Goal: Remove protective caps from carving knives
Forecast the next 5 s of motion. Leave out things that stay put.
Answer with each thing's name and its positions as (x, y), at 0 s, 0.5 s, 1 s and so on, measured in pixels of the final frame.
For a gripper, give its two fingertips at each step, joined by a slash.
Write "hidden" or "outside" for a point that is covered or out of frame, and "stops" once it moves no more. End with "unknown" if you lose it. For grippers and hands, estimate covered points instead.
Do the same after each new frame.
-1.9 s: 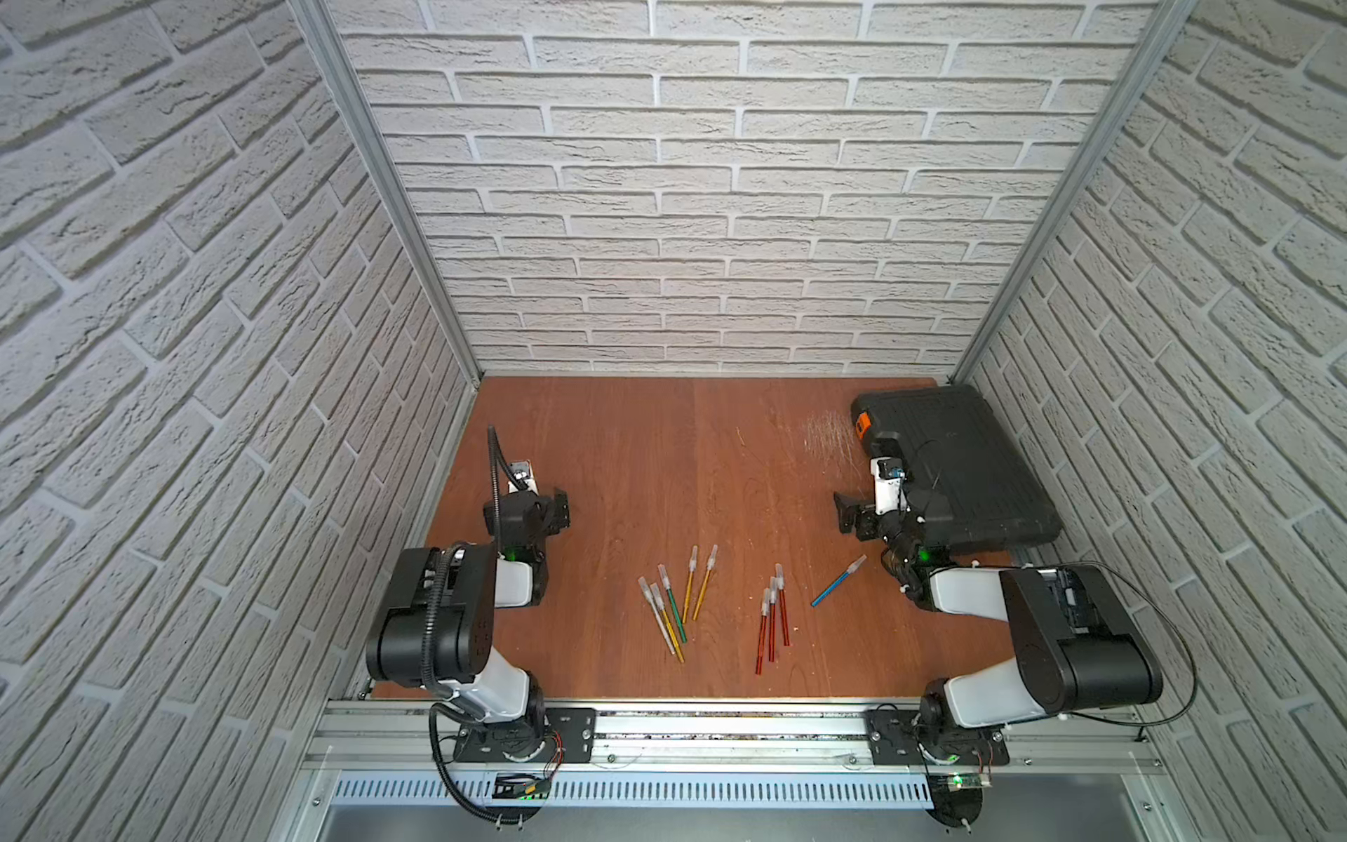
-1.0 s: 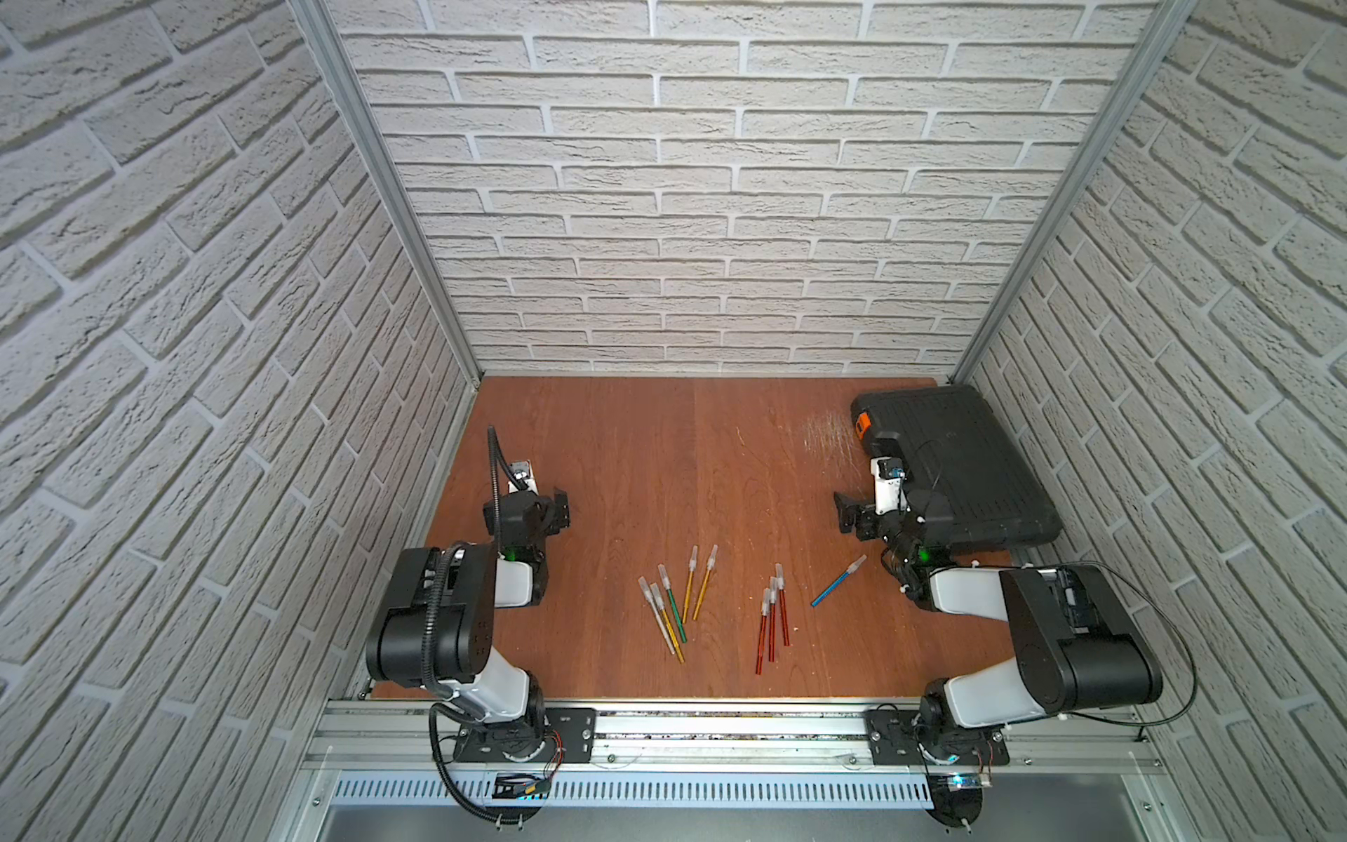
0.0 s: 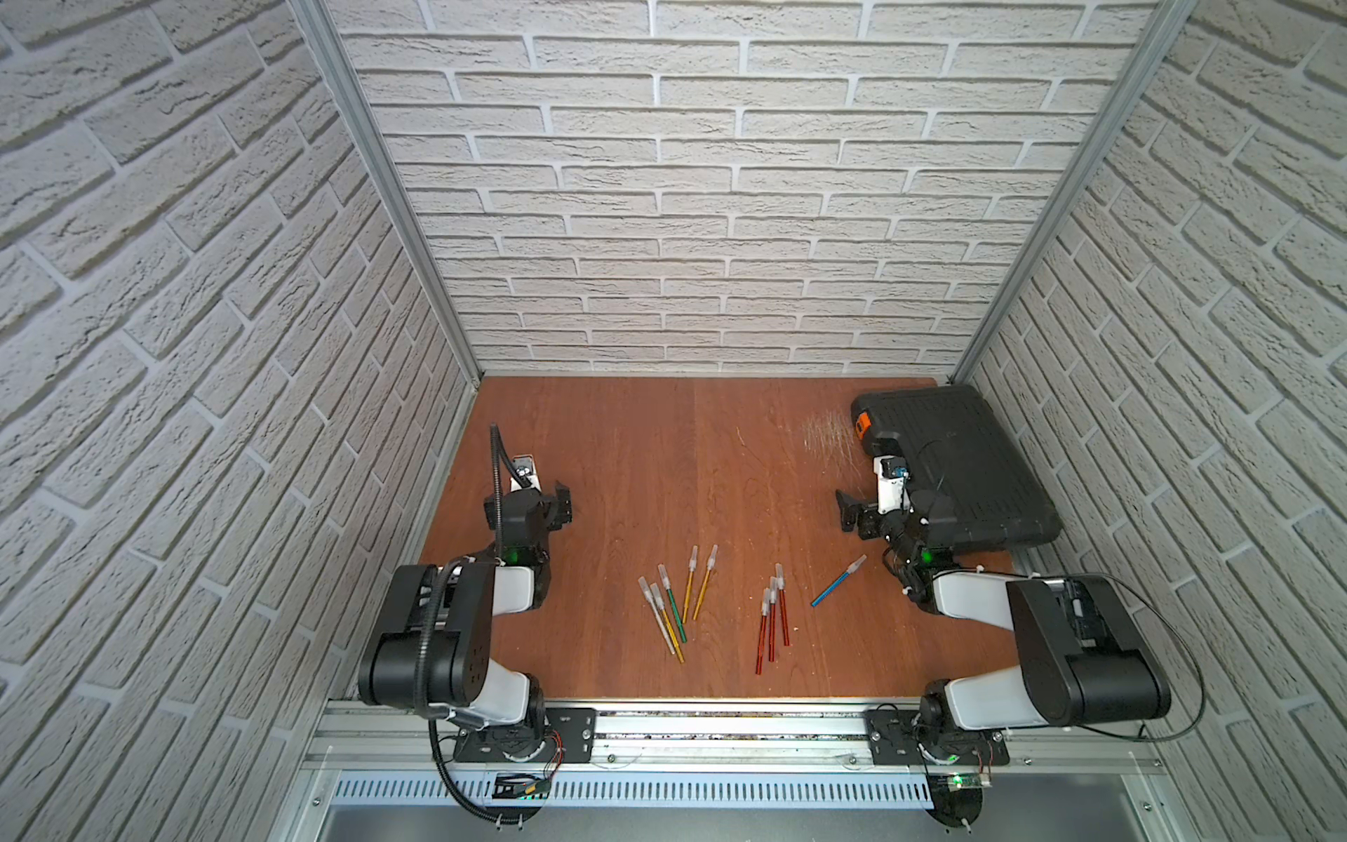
robot's left gripper: (503, 491)/(556, 484) (539, 470)/(596, 464) (609, 551)/(665, 547) (612, 600)/(661, 588) (605, 617)/(639, 605) (607, 627)/(625, 619) (605, 627)/(620, 622) (620, 620)/(636, 614) (636, 620)/(654, 614) stops
robot's right gripper: (838, 492)/(884, 484) (835, 460)/(884, 454) (797, 541)/(840, 530) (795, 567)/(838, 555) (795, 571)/(837, 558) (796, 577)/(838, 563) stops

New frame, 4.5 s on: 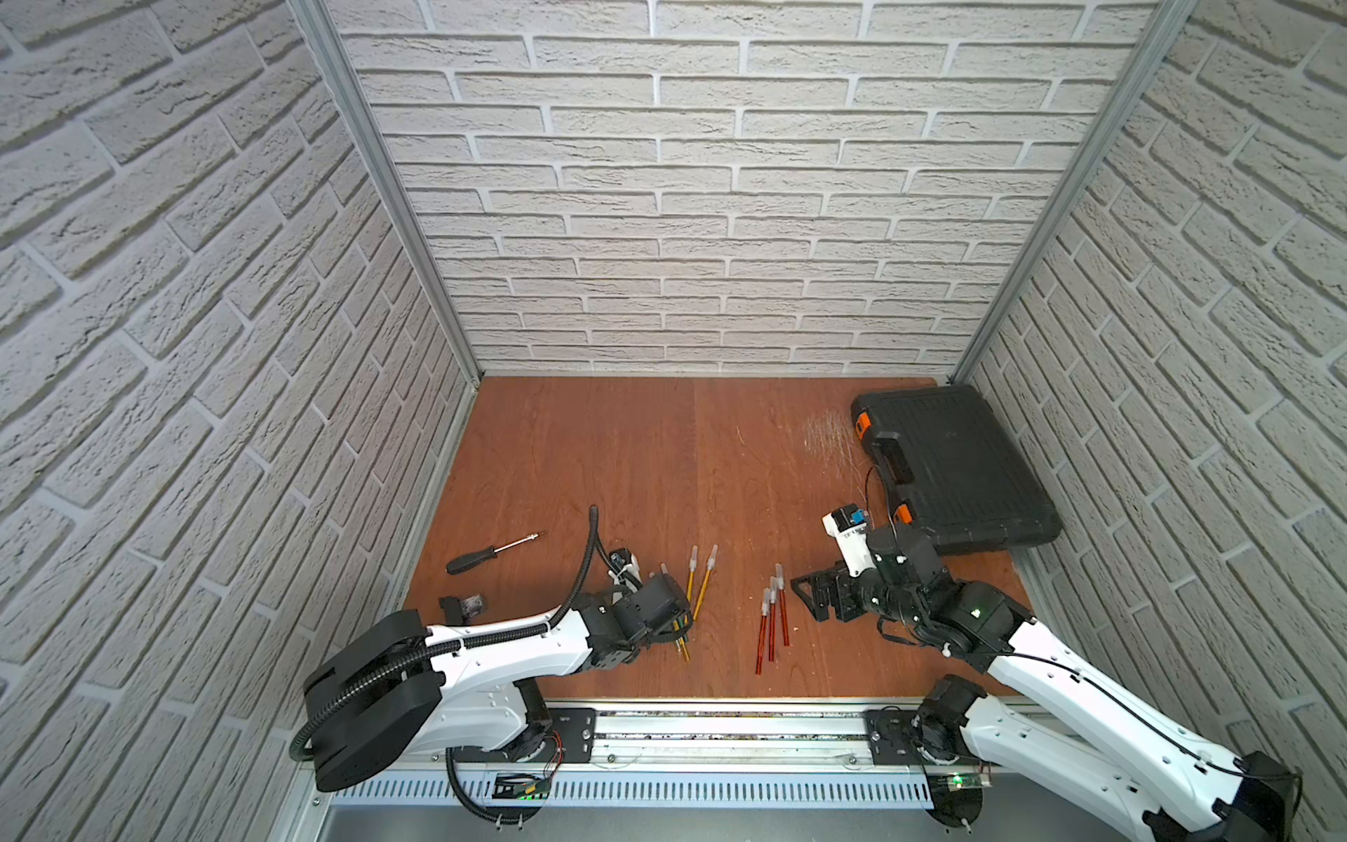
silver carving knife: hidden hidden hidden (657, 617) (659, 617) (659, 618) (657, 614) (672, 589) (686, 564) (705, 564) (724, 558)
translucent protective cap: hidden hidden hidden hidden hidden hidden hidden hidden (690, 526) (714, 530) (732, 522)
robot's left gripper: (642, 617)/(659, 611) (646, 616)/(662, 611) (652, 614)/(668, 609) (660, 609)/(673, 606) (657, 613)/(668, 610) (649, 614)/(658, 613) (651, 613)/(656, 613) (662, 589)/(667, 589) (684, 560)/(689, 560) (703, 562)/(709, 564) (725, 556)/(730, 557)
robot's right gripper: (792, 585)/(834, 569) (792, 585)/(834, 569) (792, 585)/(834, 569) (792, 585)/(834, 568) (792, 585)/(835, 568) (793, 585)/(835, 568) (793, 590)/(834, 573) (782, 587)/(825, 572) (757, 564)/(788, 561) (749, 554)/(769, 554) (735, 543)/(750, 544)

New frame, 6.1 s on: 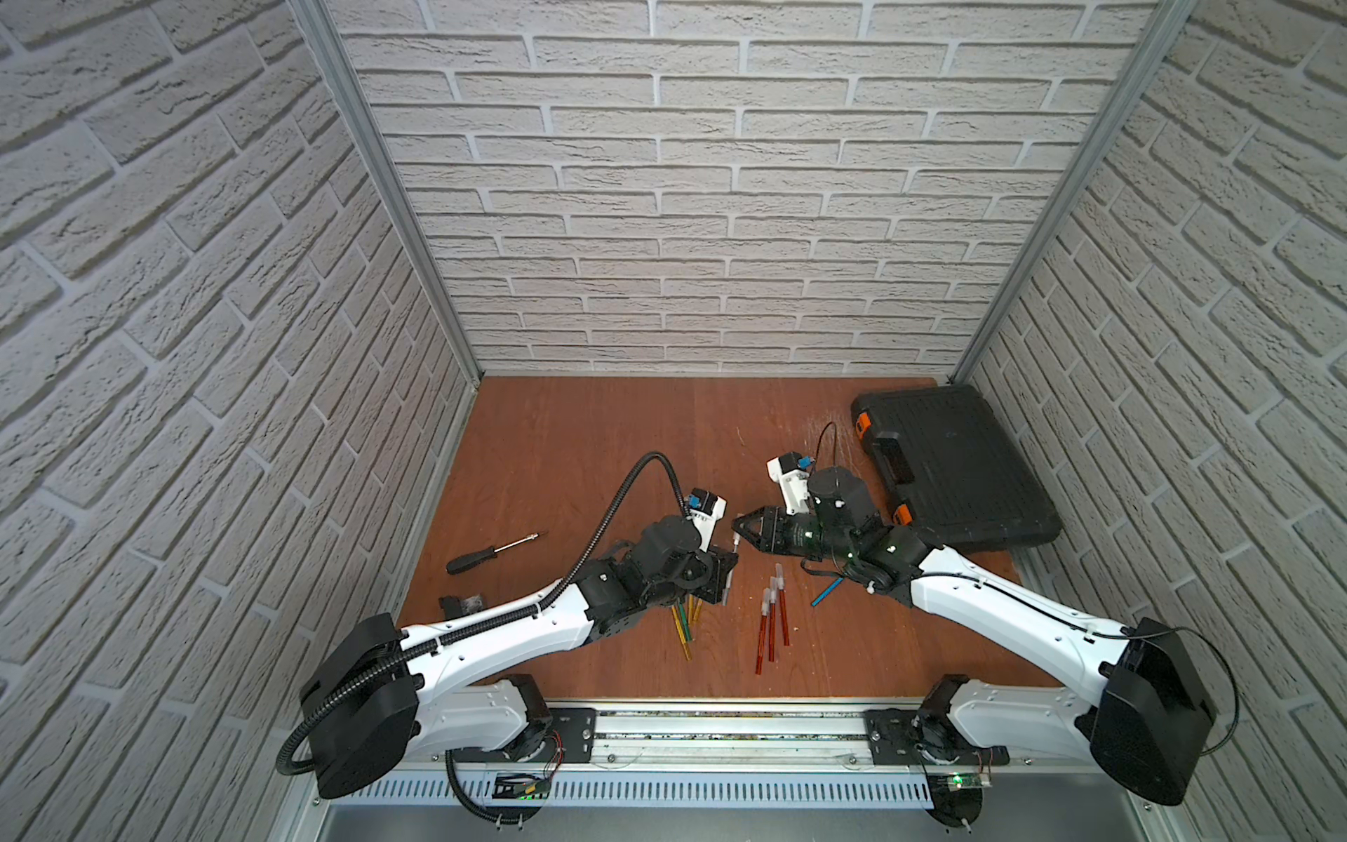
silver carving knife: (730, 562) (731, 561) (732, 560) (735, 560) (740, 557) (744, 555) (747, 554) (751, 553) (756, 552) stops
translucent protective cap: (739, 528) (740, 527) (741, 526) (743, 526) (746, 524) (750, 522) (755, 520) (761, 519) (764, 518) stops
robot's left gripper: (733, 557)/(737, 559) (732, 557)/(740, 560) (732, 558)/(742, 562) (735, 559)/(740, 561) (742, 558)/(746, 559) (747, 555)/(751, 556) (750, 552)/(755, 553) (755, 549)/(760, 551) (760, 553)/(765, 554) stops
robot's right gripper: (734, 523)/(741, 525) (737, 523)/(740, 523) (737, 522)/(740, 523) (739, 522)/(741, 522) (745, 519)/(747, 519) (750, 514)/(753, 514) (754, 511)/(757, 511) (761, 508)/(763, 509) (765, 509)/(768, 509) stops

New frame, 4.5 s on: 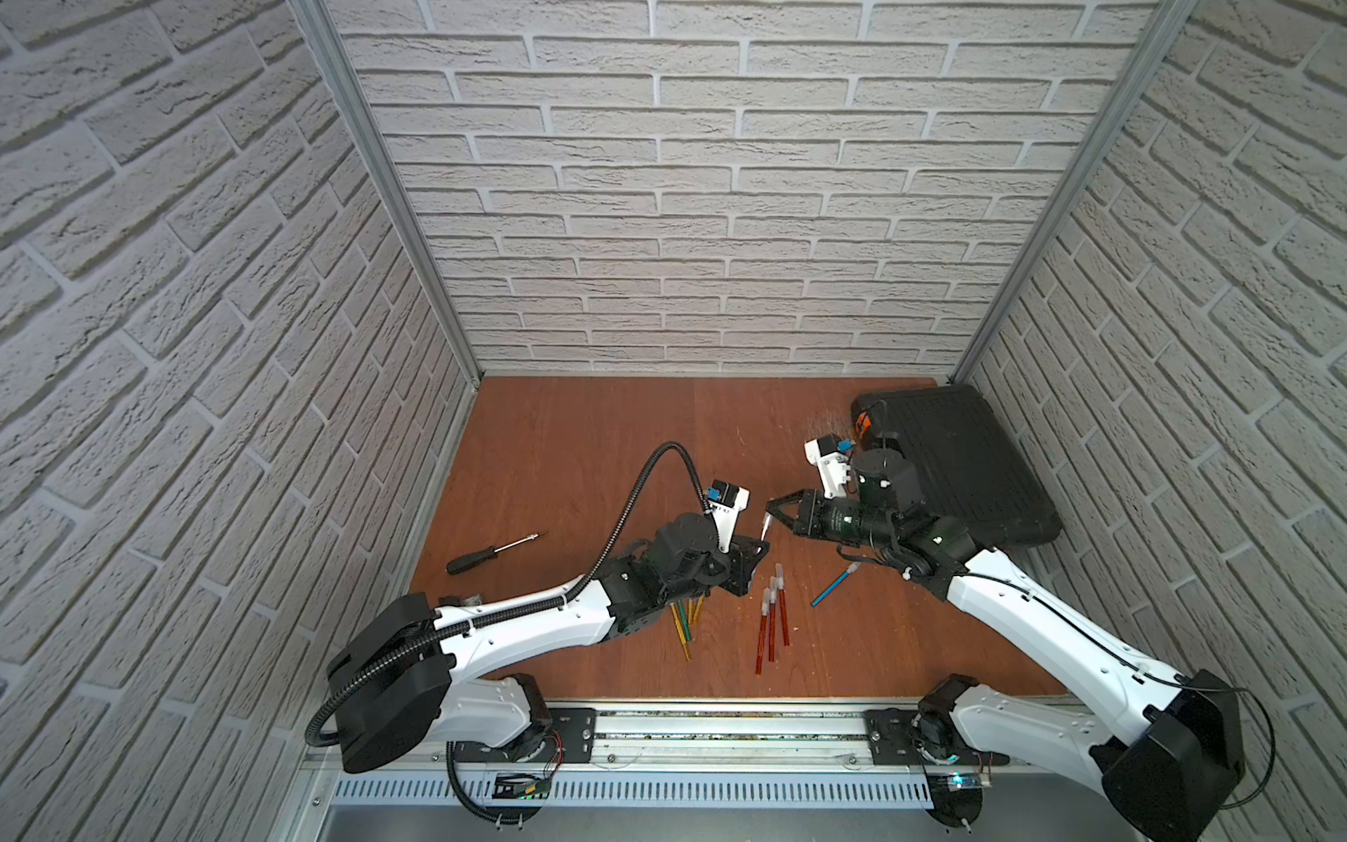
silver carving knife: (758, 547) (760, 547) (760, 547) (762, 543) (762, 543) (746, 543) (730, 543) (720, 543) (717, 543) stops
translucent protective cap: (768, 514) (772, 514) (772, 512) (775, 507) (777, 505) (791, 502) (806, 499) (814, 499) (808, 507) stops
robot's left gripper: (764, 548)/(768, 550) (767, 547)/(772, 549) (768, 546)/(773, 548) (770, 543)/(775, 545) (771, 542)/(775, 544) (752, 579)/(756, 581) (736, 559)/(741, 560) (721, 546)/(726, 548) (718, 545)/(723, 547) stops
robot's right gripper: (770, 504)/(772, 505) (774, 503)/(776, 503) (775, 502)/(777, 502) (777, 497)/(780, 498) (779, 496)/(781, 497) (802, 435)/(804, 436) (805, 458)/(808, 459) (815, 488)/(818, 489) (808, 498)/(812, 498) stops

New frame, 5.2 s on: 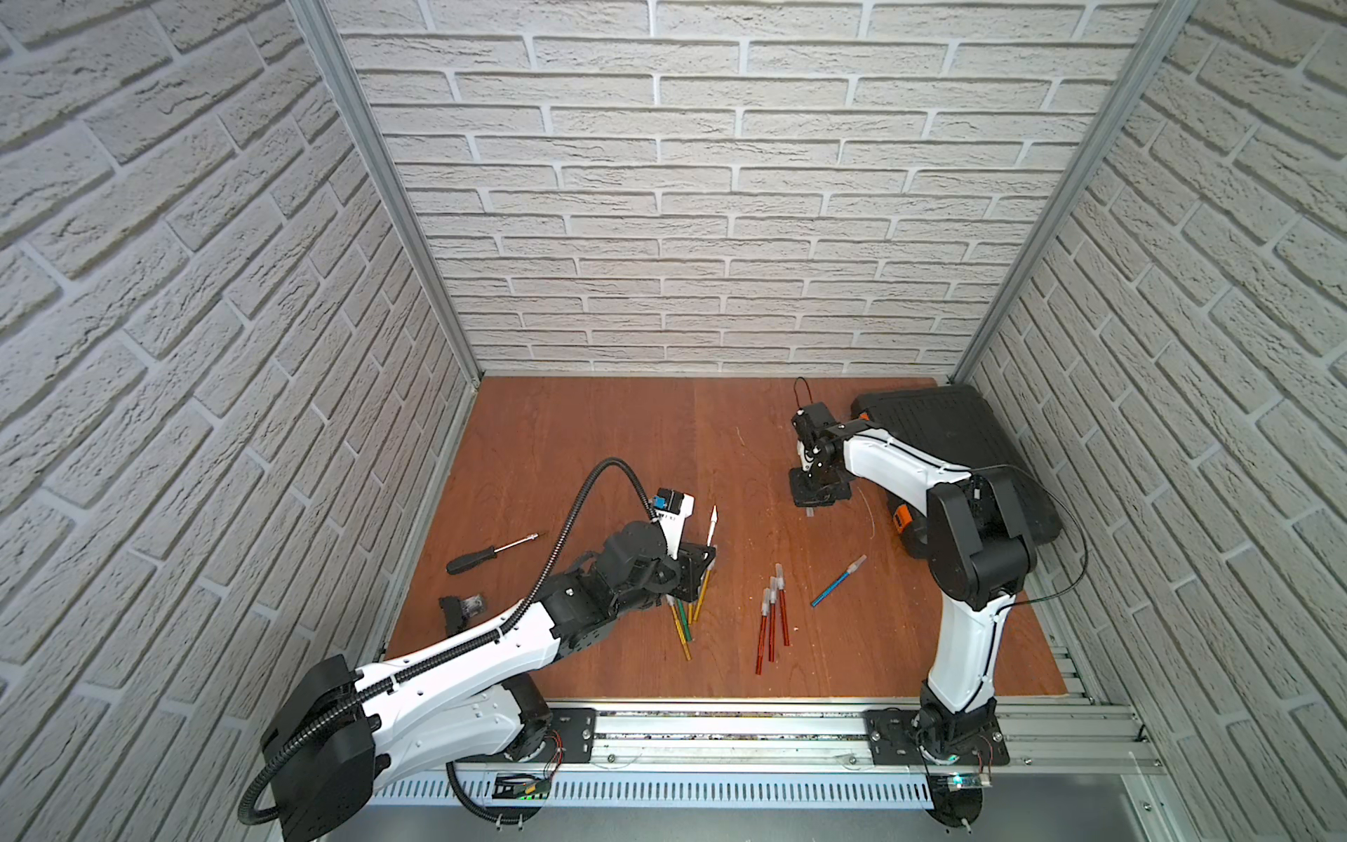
silver carving knife: (707, 547) (703, 545) (703, 545) (700, 547) (697, 549) (697, 549) (699, 549) (699, 549) (699, 549) (681, 537) (653, 518)
robot's left gripper: (709, 550)/(713, 551) (704, 550)/(709, 551) (703, 549)/(708, 551) (701, 552)/(706, 554) (698, 553)/(703, 554) (699, 554)/(703, 555) (699, 554)/(704, 555) (699, 556)/(703, 557) (699, 557)/(703, 557) (691, 552)/(696, 552) (649, 523)/(653, 522)
robot's right gripper: (809, 502)/(812, 502) (810, 507)/(813, 506) (806, 506)/(818, 505) (806, 505)/(819, 505) (806, 505)/(819, 505) (808, 504)/(821, 503) (795, 496)/(805, 496) (798, 502)/(804, 502) (791, 493)/(799, 493) (775, 490)/(786, 491) (775, 491)/(785, 491)

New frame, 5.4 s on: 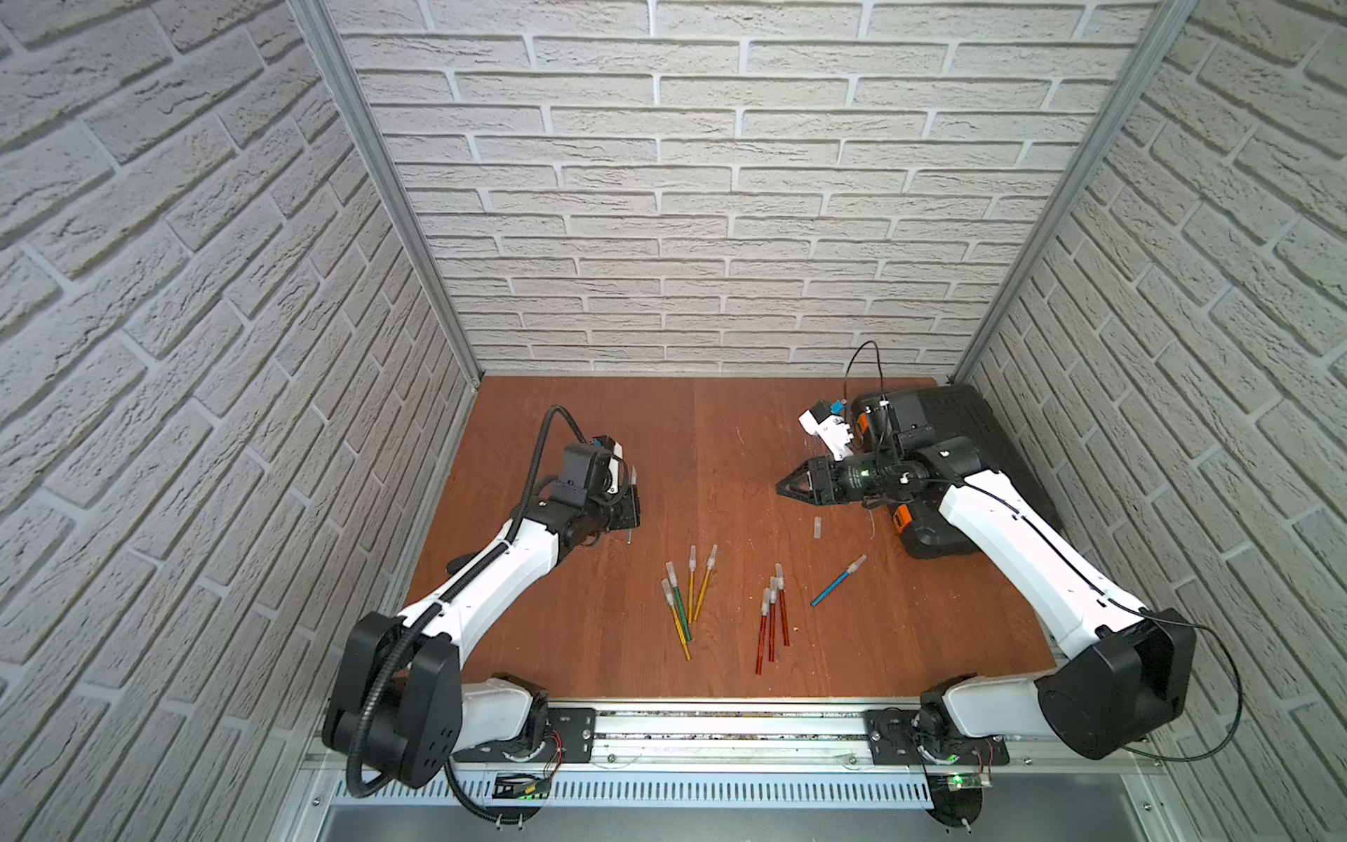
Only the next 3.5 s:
robot's right gripper: (779, 489)/(792, 488) (793, 490)/(808, 488) (795, 498)/(811, 496) (796, 502)/(812, 500) (795, 503)/(812, 501) (796, 503)/(812, 501) (797, 505)/(814, 504) (809, 517)/(831, 516)

